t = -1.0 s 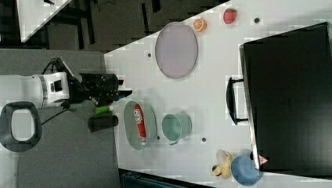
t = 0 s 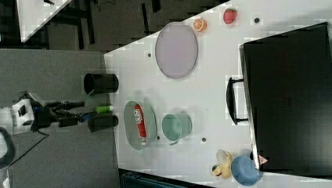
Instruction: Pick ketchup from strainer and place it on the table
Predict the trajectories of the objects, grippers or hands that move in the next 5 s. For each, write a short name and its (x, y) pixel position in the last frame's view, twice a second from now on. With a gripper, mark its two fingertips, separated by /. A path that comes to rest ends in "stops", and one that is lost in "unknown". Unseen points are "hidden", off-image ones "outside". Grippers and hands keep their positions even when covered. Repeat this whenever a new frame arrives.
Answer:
red ketchup bottle: (140, 123) (140, 123) (140, 123) (140, 123) (140, 123) (133, 122) (119, 118) (121, 100) (122, 82) (135, 75) (158, 80)
black robot gripper: (85, 104)/(96, 113) (97, 112)/(106, 119) (109, 121)/(116, 124) (129, 125)/(137, 126) (137, 126)/(144, 126) (133, 125)/(139, 125) (122, 123)/(129, 124) (123, 105)/(132, 107) (123, 88)/(134, 90) (135, 81)/(147, 84) (159, 86)/(170, 88)

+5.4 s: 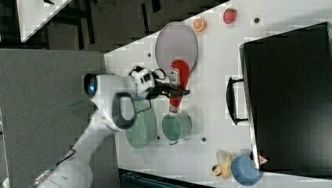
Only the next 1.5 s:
red ketchup bottle: (178, 84) (185, 91) (191, 98) (196, 104)
black robot gripper: (179, 90)/(190, 92) (170, 83)/(182, 87) (161, 75)/(175, 81) (153, 69)/(168, 77)

